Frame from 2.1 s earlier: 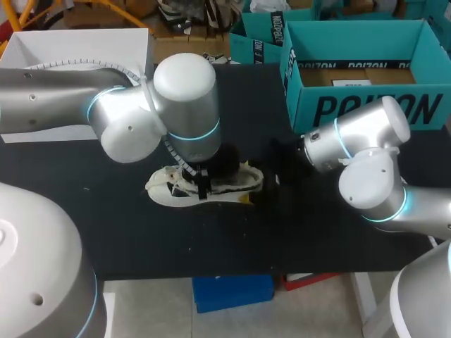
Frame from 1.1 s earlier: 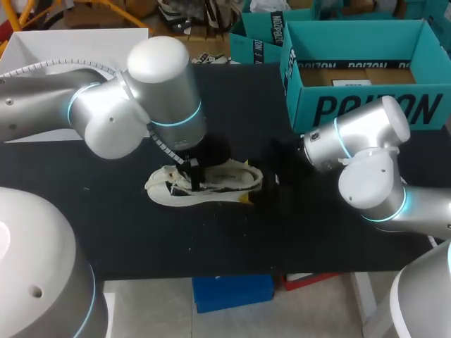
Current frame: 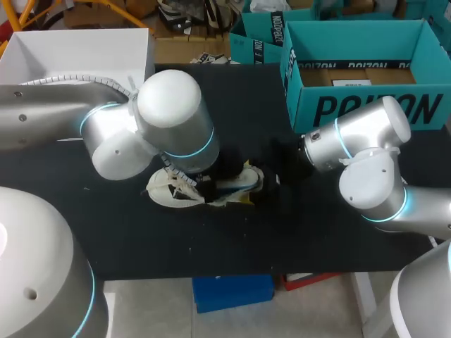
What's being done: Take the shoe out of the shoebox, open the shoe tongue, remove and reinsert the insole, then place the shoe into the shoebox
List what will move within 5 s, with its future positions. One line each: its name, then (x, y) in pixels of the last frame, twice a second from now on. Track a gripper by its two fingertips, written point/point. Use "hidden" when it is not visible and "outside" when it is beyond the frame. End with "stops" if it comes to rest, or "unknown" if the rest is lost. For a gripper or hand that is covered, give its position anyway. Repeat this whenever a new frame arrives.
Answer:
white insole with blue underside: (207, 184) (207, 184) (208, 184) (208, 184) (208, 183) (213, 175) (217, 161) (213, 146) (220, 122) (230, 99) (233, 94)
robot's left gripper: (215, 183)/(217, 199) (217, 181)/(219, 197) (230, 176)/(233, 192) (239, 183)/(239, 186) (233, 188)/(233, 190) (235, 176)/(235, 178) (244, 145)/(244, 147) (226, 129)/(225, 131) (229, 100)/(228, 102) (229, 65)/(229, 66) (228, 58)/(227, 59)

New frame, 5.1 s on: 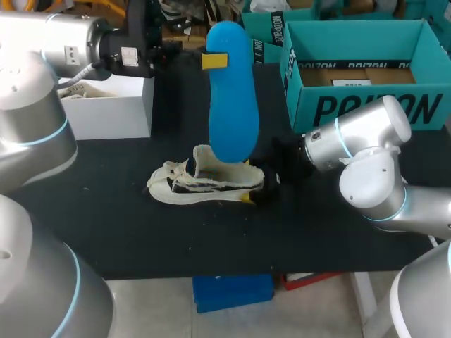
robot's right gripper: (239, 198)/(240, 174) (239, 198)/(240, 174) (245, 195)/(245, 169) (254, 186)/(253, 162) (253, 181)/(254, 156) (249, 177)/(249, 151) (242, 175)/(241, 149) (237, 173)/(237, 147) (247, 176)/(246, 147) (250, 177)/(248, 149) (249, 183)/(248, 155)

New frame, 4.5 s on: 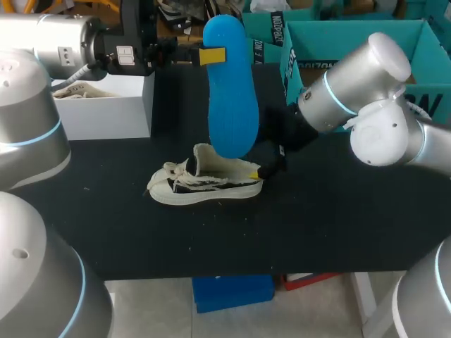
black and white canvas sneaker: (206, 180) (206, 180) (206, 180) (206, 180) (206, 180) (206, 180) (206, 180) (206, 179) (206, 175) (220, 156) (229, 145)
robot's right gripper: (250, 177)/(248, 149) (249, 183)/(248, 155) (251, 187)/(250, 160) (254, 185)/(252, 158) (246, 172)/(245, 147) (232, 172)/(231, 147) (222, 173)/(221, 149) (217, 170)/(216, 159) (216, 165)/(216, 165) (226, 144)/(226, 144) (247, 137)/(247, 137)

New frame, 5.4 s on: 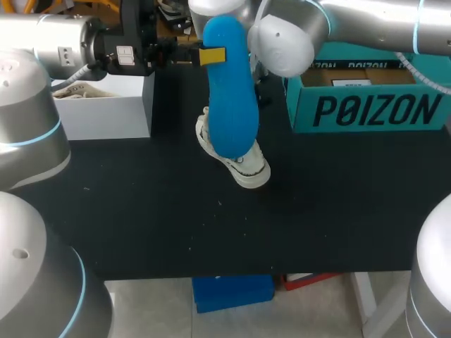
black and white canvas sneaker: (232, 145) (230, 149) (231, 156) (232, 161) stops
robot's left gripper: (225, 52)/(225, 53) (225, 52)/(225, 53) (225, 52)/(225, 53) (225, 52)/(225, 53) (225, 52)/(225, 53) (225, 52)/(225, 53) (225, 52)/(225, 53) (225, 52)/(225, 53) (225, 52)/(225, 53) (225, 52)/(225, 53) (231, 73)/(231, 76)
robot's right gripper: (249, 142)/(250, 142) (246, 153)/(247, 153) (246, 166)/(246, 166) (234, 160)/(252, 162) (229, 139)/(263, 148) (245, 126)/(277, 140) (248, 123)/(277, 141) (257, 104)/(279, 129) (263, 94)/(273, 122) stops

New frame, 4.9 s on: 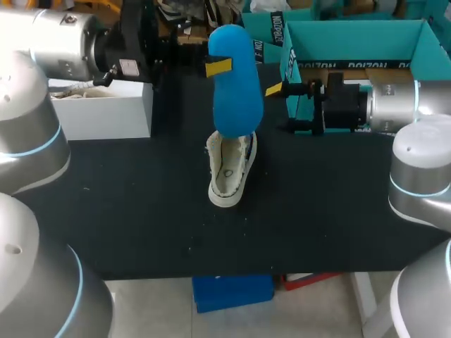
white insole with blue underside: (236, 82) (236, 92) (236, 101) (210, 155) (199, 192) (205, 190) (216, 165) (224, 145) (225, 142) (226, 138) (227, 135)
robot's left gripper: (232, 60)/(231, 63) (229, 87)/(228, 91) (236, 104)/(236, 108) (207, 178)/(206, 180) (197, 225)/(197, 227) (207, 220)/(207, 221) (215, 194)/(215, 195) (226, 173)/(226, 175) (229, 163)/(229, 165) stops
robot's right gripper: (266, 95)/(271, 121) (266, 94)/(271, 121) (266, 94)/(271, 121) (266, 94)/(272, 121) (266, 94)/(271, 121) (266, 94)/(272, 121) (266, 94)/(272, 121) (266, 94)/(272, 121) (266, 94)/(271, 121) (263, 99)/(268, 124) (245, 107)/(249, 131)

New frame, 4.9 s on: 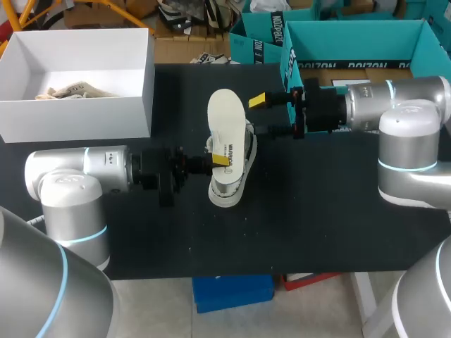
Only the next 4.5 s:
robot's left gripper: (228, 163)/(228, 164) (229, 163)/(229, 164) (228, 163)/(228, 165) (228, 163)/(228, 164) (225, 157)/(218, 172) (225, 144)/(203, 162) (230, 148)/(199, 158) (246, 131)/(210, 142) (255, 130)/(215, 138) (254, 132)/(213, 136)
robot's right gripper: (249, 106)/(253, 130) (234, 113)/(239, 137) (231, 120)/(233, 134) (228, 127)/(228, 129) stops

